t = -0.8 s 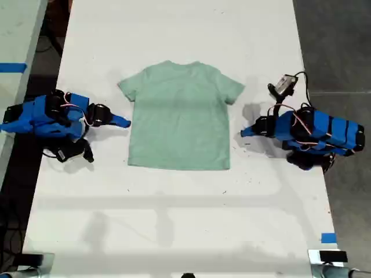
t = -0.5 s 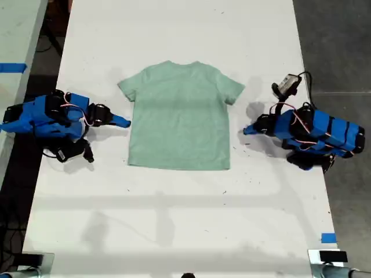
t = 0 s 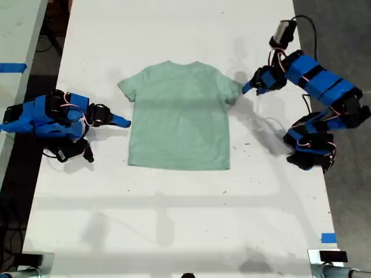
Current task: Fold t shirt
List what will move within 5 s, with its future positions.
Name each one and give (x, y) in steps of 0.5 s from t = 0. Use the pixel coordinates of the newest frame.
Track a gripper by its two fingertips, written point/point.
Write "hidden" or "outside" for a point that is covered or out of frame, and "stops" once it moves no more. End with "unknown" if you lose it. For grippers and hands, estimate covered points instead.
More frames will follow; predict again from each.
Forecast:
robot's right gripper: (256, 91)/(265, 94) (246, 88)/(253, 90) (218, 81)/(219, 81) (192, 106)/(198, 105) (232, 113)/(233, 113) (243, 134)/(244, 134) stops

